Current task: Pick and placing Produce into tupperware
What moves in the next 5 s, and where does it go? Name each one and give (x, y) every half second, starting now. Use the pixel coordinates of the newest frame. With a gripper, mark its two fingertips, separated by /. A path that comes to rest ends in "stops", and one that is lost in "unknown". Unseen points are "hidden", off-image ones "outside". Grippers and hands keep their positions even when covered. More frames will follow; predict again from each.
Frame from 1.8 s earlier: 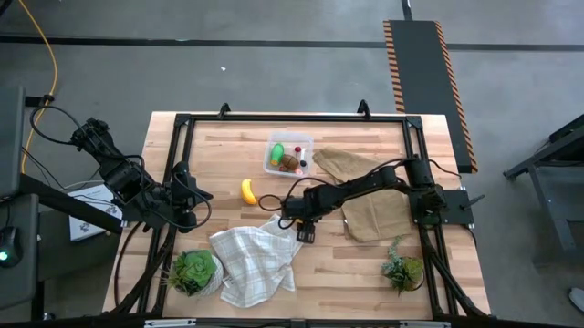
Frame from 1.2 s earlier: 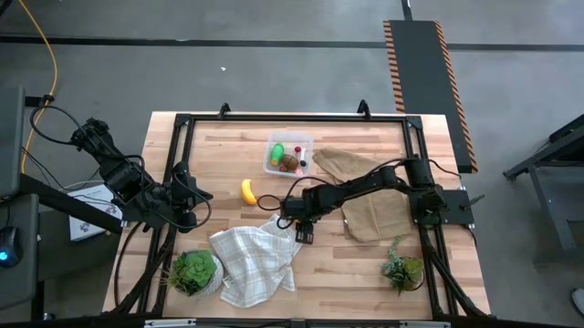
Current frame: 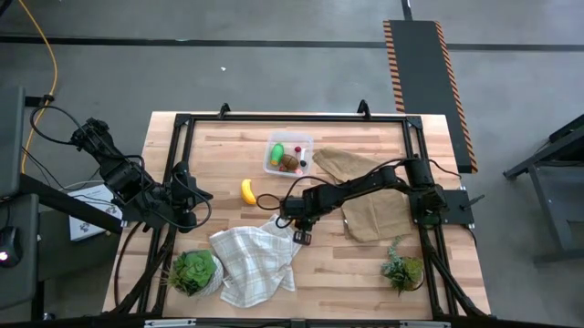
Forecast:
small yellow corn: hidden hidden hidden (262, 160) (278, 133) (289, 121) (289, 124) (289, 127) hidden hidden hidden
robot's left gripper: (213, 197)/(213, 197) (213, 197)/(213, 197) (213, 197)/(213, 197) (213, 197)/(213, 197) (213, 197)/(213, 197) (214, 193)/(214, 193) (216, 181)/(216, 181) stops
robot's right gripper: (298, 225)/(299, 223) (281, 218)/(282, 216) (275, 202)/(276, 200) (259, 164)/(260, 162) (280, 138)/(281, 136) (291, 120)/(292, 118) (294, 113)/(295, 111) (290, 131)/(290, 130) (289, 143)/(290, 141) (287, 150)/(287, 149) (287, 148)/(287, 147)

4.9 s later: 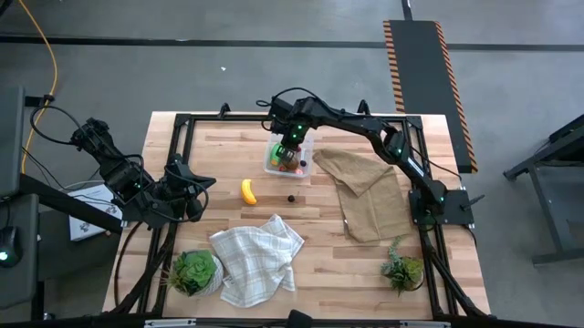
robot's left gripper: (216, 180)/(216, 180) (216, 181)/(216, 181) (215, 187)/(215, 188) (229, 180)/(229, 180) (248, 185)/(248, 185) (246, 174)/(246, 174) (242, 176)/(242, 176) (239, 183)/(251, 182) (239, 187)/(257, 184) (239, 192)/(254, 190) (239, 194)/(253, 190)
robot's right gripper: (287, 148)/(287, 147) (287, 149)/(288, 147) (290, 150)/(292, 146) (295, 142)/(297, 137) (319, 141)/(321, 135) (333, 153)/(335, 147) (334, 172)/(335, 166) (350, 174)/(348, 168) (356, 171)/(354, 165) stops

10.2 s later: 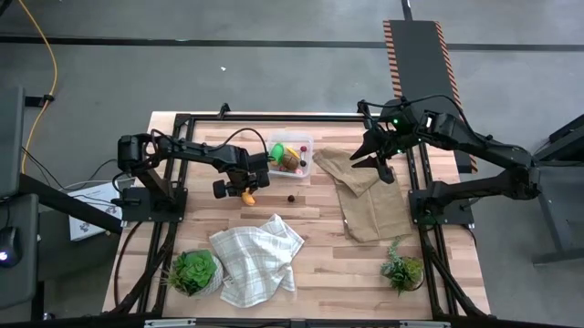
yellow banana: (247, 192) (248, 193) (250, 193) (257, 193) (266, 193) (277, 186) (287, 169) (288, 152) (282, 146) (276, 125) (281, 126)
robot's left gripper: (242, 195)/(250, 193) (243, 195)/(252, 193) (244, 197)/(252, 195) (252, 195)/(261, 195) (259, 199)/(267, 200) (281, 188)/(287, 189) (289, 164)/(295, 168) (287, 153)/(292, 158) (274, 150)/(278, 157) (271, 125)/(275, 132) (274, 129)/(278, 136)
robot's right gripper: (352, 166)/(350, 160) (351, 172)/(350, 166) (349, 171)/(347, 166) (348, 171)/(347, 165) (347, 170)/(346, 164) (347, 170)/(346, 164) (343, 166)/(343, 160) (338, 154)/(338, 149) (335, 145)/(337, 141) (336, 138)/(338, 134) (335, 135)/(337, 131)

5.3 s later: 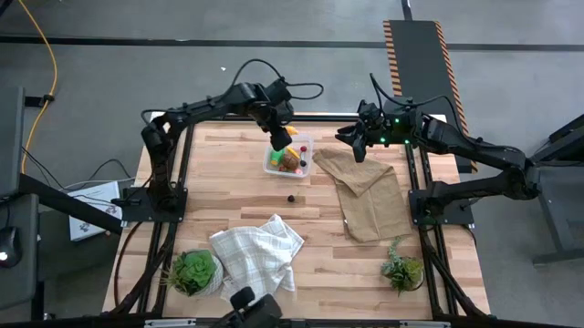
yellow banana: (286, 130) (290, 142) (292, 146) (293, 148) stops
robot's left gripper: (280, 132)/(284, 139) (285, 143)/(288, 150) (285, 147)/(288, 153) (287, 149)/(290, 155) (286, 149)/(291, 159) (279, 151)/(281, 158) (271, 148)/(273, 154) (262, 145)/(265, 150) (267, 162)/(269, 167) (258, 164)/(261, 168) (261, 171)/(264, 176)

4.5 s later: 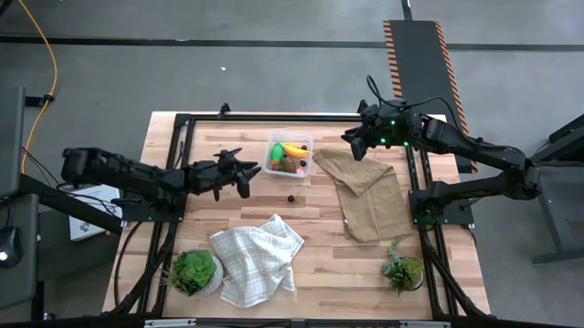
robot's left gripper: (258, 164)/(261, 168) (261, 171)/(264, 176) (266, 183)/(269, 188) (272, 186)/(274, 191) (275, 190)/(277, 196) (277, 191)/(279, 197) (278, 191)/(280, 197) (280, 197)/(281, 203) (283, 199)/(284, 205) (284, 195)/(285, 208) (287, 195)/(289, 208)
robot's right gripper: (341, 136)/(344, 132) (342, 140)/(345, 137) (345, 144)/(347, 140) (345, 145)/(348, 141) (346, 146)/(348, 142) (346, 146)/(349, 142) (346, 146)/(349, 141) (347, 147)/(350, 143) stops

